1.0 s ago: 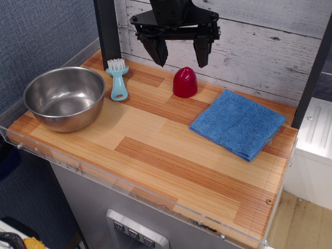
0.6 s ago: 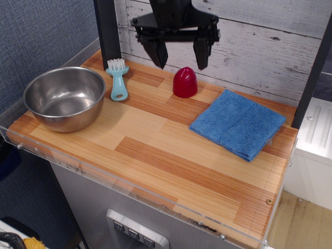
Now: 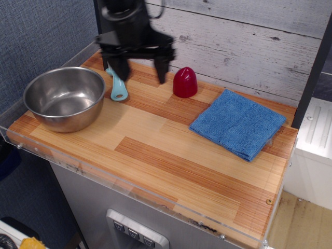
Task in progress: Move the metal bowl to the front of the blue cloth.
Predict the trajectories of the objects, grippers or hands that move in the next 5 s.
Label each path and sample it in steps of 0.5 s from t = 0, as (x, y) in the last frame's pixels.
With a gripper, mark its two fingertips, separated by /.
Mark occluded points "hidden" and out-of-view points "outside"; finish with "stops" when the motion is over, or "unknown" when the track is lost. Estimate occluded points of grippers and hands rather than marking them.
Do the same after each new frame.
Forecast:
metal bowl: (65, 99) (65, 99) (65, 99) (62, 100) (50, 106) (46, 108) (75, 100) (111, 91) (155, 95) (199, 123) (205, 155)
black robot gripper: (124, 81)/(162, 83) (94, 83)/(129, 87) (87, 98)/(121, 103) (83, 109)/(115, 115) (80, 111)/(96, 115) (79, 111)/(88, 114) (108, 100)/(118, 103) (145, 87)/(155, 91) (189, 94)/(200, 98) (234, 131)/(247, 136) (242, 171)/(254, 177)

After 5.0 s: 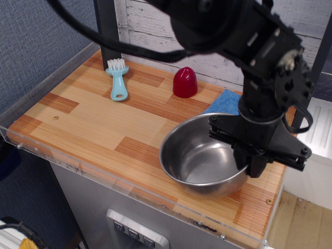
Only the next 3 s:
black robot gripper: (242, 171)/(254, 177) (233, 178)/(248, 185) (223, 177)/(254, 186) (210, 162)/(258, 174) (205, 131)/(258, 135) (178, 102)/(231, 100) (168, 89)/(219, 83)

